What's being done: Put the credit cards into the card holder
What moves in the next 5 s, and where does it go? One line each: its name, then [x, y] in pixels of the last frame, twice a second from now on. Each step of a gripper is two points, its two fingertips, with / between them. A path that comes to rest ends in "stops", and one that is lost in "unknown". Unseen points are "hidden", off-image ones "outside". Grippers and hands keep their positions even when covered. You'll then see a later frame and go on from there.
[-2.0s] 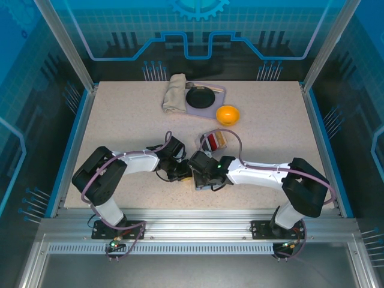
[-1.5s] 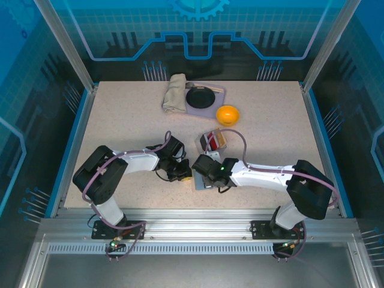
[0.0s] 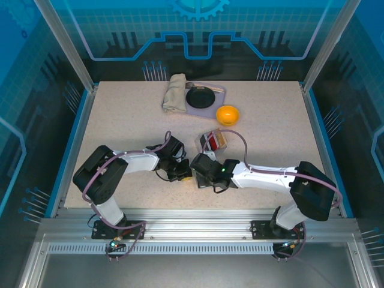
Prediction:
robot's right gripper: [204, 176]/[205, 176] [213, 171]/[214, 171] [222, 168]/[222, 168] [219, 171]/[219, 171] [215, 171]/[216, 171] [217, 170]/[218, 170] [216, 172]/[217, 172] [215, 172]/[216, 172] [217, 174]/[217, 174] stops

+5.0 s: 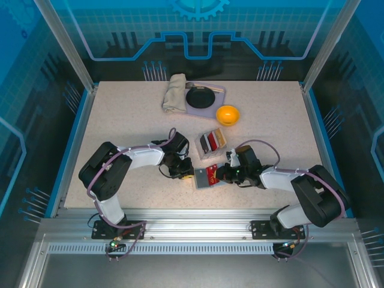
red credit card: [212, 175] [209, 176] [210, 177] [206, 176] stops
robot's left gripper: [190, 177]/[192, 176] [190, 177]/[192, 176] [191, 176]/[192, 176] [191, 176]/[193, 176] [192, 176]/[193, 176] [190, 174]/[192, 174] [191, 147]/[198, 144] [196, 146]/[202, 143] stops
robot's right gripper: [215, 176]/[215, 176] [211, 178]/[212, 178] [210, 178]/[214, 179] [210, 177]/[212, 177] [205, 178]/[209, 179] [215, 155]/[225, 155] [221, 134]/[231, 132] [218, 134]/[227, 131] [220, 137]/[229, 134] stops

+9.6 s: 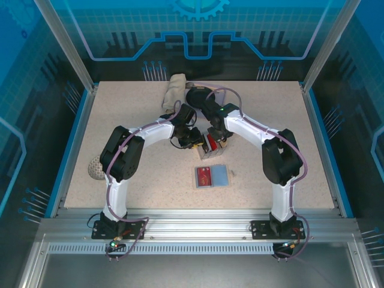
gold credit card: [219, 140] [219, 140] [219, 140] [219, 140] [220, 139] [220, 140] [221, 139] [224, 134] [216, 134] [214, 138] [206, 155]
robot's left gripper: [198, 146]/[201, 144] [198, 146]/[201, 144] [198, 146]/[201, 144] [199, 146]/[201, 145] [199, 146]/[202, 145] [198, 148]/[202, 146] [195, 146]/[202, 143] [198, 143]/[206, 136] [210, 137]/[213, 132] [212, 134]/[212, 134] [201, 150]/[201, 149]
robot's right gripper: [222, 137]/[225, 135] [222, 137]/[225, 135] [222, 137]/[225, 135] [223, 135]/[224, 135] [226, 132]/[226, 132] [226, 135]/[227, 135] [229, 133]/[229, 133] [228, 134]/[228, 135] [220, 135]/[220, 135] [221, 137]/[223, 139] [222, 159]/[230, 161]

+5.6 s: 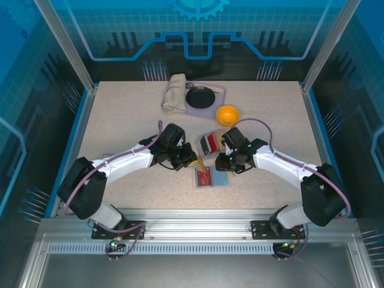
gold credit card: [201, 164] [205, 169] [209, 175] [210, 174] [209, 174] [211, 175] [209, 174] stops
robot's left gripper: [196, 161]/[196, 161] [202, 166]/[203, 166] [205, 173]/[206, 172] [209, 174]/[209, 174] [205, 172]/[205, 172] [207, 174]/[207, 174] [208, 173]/[208, 172] [204, 172]/[205, 172] [208, 173]/[208, 173] [206, 172]/[207, 172] [204, 173]/[204, 173]
robot's right gripper: [218, 167]/[225, 167] [220, 173]/[222, 173] [224, 175]/[226, 175] [224, 175]/[226, 175] [224, 175]/[226, 175] [224, 175]/[226, 175] [224, 175]/[226, 175] [224, 175]/[226, 175] [223, 175]/[226, 175] [226, 168]/[230, 168] [223, 174]/[226, 174]

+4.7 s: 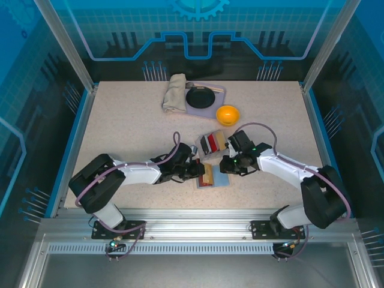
gold credit card: [206, 173] [208, 175] [210, 175] [212, 175] [214, 175] [214, 176] [214, 176] [215, 176] [216, 176] [217, 177] [221, 177]
robot's left gripper: [205, 171]/[205, 171] [205, 173]/[205, 173] [207, 173]/[207, 173] [209, 173]/[209, 173] [211, 174]/[211, 174] [210, 175]/[210, 175] [209, 176]/[209, 176] [211, 174]/[212, 174] [211, 175]/[214, 174] [211, 176]/[211, 175] [215, 176]/[216, 176]
robot's right gripper: [222, 170]/[225, 170] [225, 175]/[227, 175] [224, 174]/[227, 174] [230, 174]/[234, 175] stops

